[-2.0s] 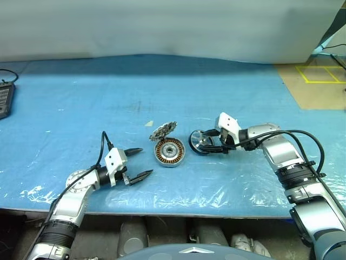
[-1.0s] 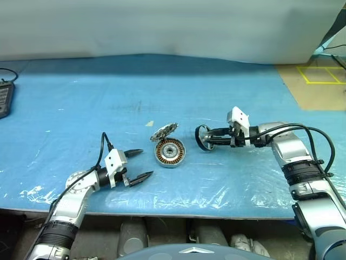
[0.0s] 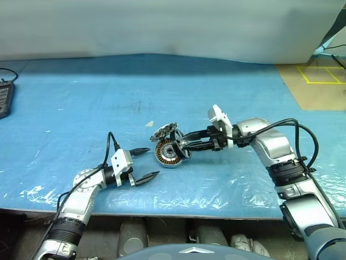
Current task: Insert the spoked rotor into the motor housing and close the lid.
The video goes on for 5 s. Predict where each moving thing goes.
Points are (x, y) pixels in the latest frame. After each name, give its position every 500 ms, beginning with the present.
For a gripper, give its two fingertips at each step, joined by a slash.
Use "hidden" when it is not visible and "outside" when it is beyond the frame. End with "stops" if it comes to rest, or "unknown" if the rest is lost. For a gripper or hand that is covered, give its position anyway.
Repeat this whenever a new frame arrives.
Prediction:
spoked rotor: (181, 145) (178, 145) (175, 146) (170, 151) (169, 151) (169, 151) (170, 151) (168, 151) (170, 150) (172, 150) (173, 150)
left gripper: (150, 149)/(159, 171) (150, 149)/(159, 171) (149, 148)/(159, 170) (149, 148)/(159, 170) (149, 148)/(159, 170) (148, 148)/(158, 170) (147, 149)/(157, 171) (146, 148)/(156, 169) (128, 131)/(139, 146) (136, 119)/(139, 122) (159, 115)/(160, 117)
right gripper: (182, 139)/(183, 147) (179, 139)/(180, 148) (176, 139)/(177, 148) (176, 133)/(177, 154) (170, 139)/(170, 154) (165, 147)/(165, 149) (165, 147)/(166, 149) (180, 129)/(181, 131) (184, 120)/(185, 122) (186, 134)/(187, 136) (186, 142)/(187, 144)

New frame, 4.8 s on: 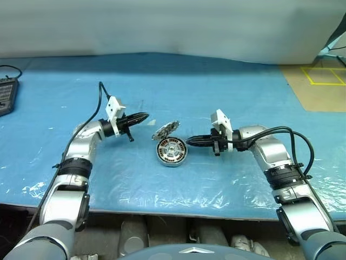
round silver motor lid: (166, 131) (169, 131) (174, 147) (174, 150) (172, 149) (170, 150) (170, 150) (170, 149) (169, 148) stops
left gripper: (148, 114)/(149, 115) (176, 118)/(177, 120) (179, 147)/(180, 149) (177, 150)/(177, 152) (159, 153)/(159, 155) (152, 161)/(152, 163) (150, 167)/(151, 169) stops
right gripper: (185, 141)/(186, 142) (187, 144)/(188, 145) (194, 143)/(194, 144) (185, 136)/(185, 137) (178, 136)/(177, 145) (173, 138)/(171, 156) (170, 139)/(169, 161) (170, 138)/(168, 158) (169, 137)/(168, 156) (168, 138)/(168, 157) (168, 136)/(169, 154)

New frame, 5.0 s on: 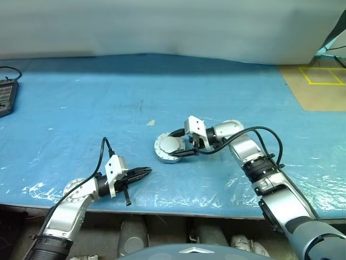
round motor housing: (169, 148) (170, 147) (171, 148) (172, 148) (172, 148) (172, 148) (173, 148) (172, 146) (169, 142) (171, 127) (169, 110)
round silver motor lid: (169, 146) (170, 145) (171, 146) (172, 146) (172, 146) (172, 146) (173, 145) (172, 145) (169, 141) (171, 125) (169, 107)
left gripper: (151, 168)/(152, 170) (152, 165)/(153, 166) (157, 158)/(157, 160) (161, 152)/(161, 154) (163, 148)/(164, 150) (164, 149)/(164, 150) (164, 149)/(165, 151) (164, 150)/(164, 152) (157, 144)/(158, 145) (150, 133)/(157, 136) (149, 118)/(154, 122)
right gripper: (168, 136)/(169, 154) (169, 135)/(169, 153) (170, 135)/(170, 155) (172, 135)/(172, 157) (177, 135)/(177, 156) (180, 138)/(180, 151) (182, 141)/(183, 146) (182, 141)/(184, 143) (181, 136)/(183, 140) (182, 121)/(184, 127) (182, 105)/(183, 112)

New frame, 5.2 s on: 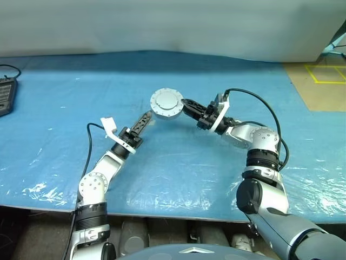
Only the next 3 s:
round motor housing: (167, 105) (160, 109) (157, 115) (159, 121) (114, 107) (116, 110) (115, 110)
round silver motor lid: (167, 102) (160, 107) (157, 114) (159, 121) (114, 105) (116, 107) (115, 108)
left gripper: (151, 111)/(151, 115) (156, 106)/(154, 114) (159, 106)/(157, 114) (159, 113)/(157, 120) (112, 98)/(113, 105) (104, 98)/(97, 107) (83, 101)/(68, 110)
right gripper: (181, 100)/(182, 108) (174, 103)/(176, 110) (171, 109)/(175, 116) (173, 103)/(177, 109) (183, 97)/(185, 101) (177, 102)/(180, 106) (176, 103)/(180, 106)

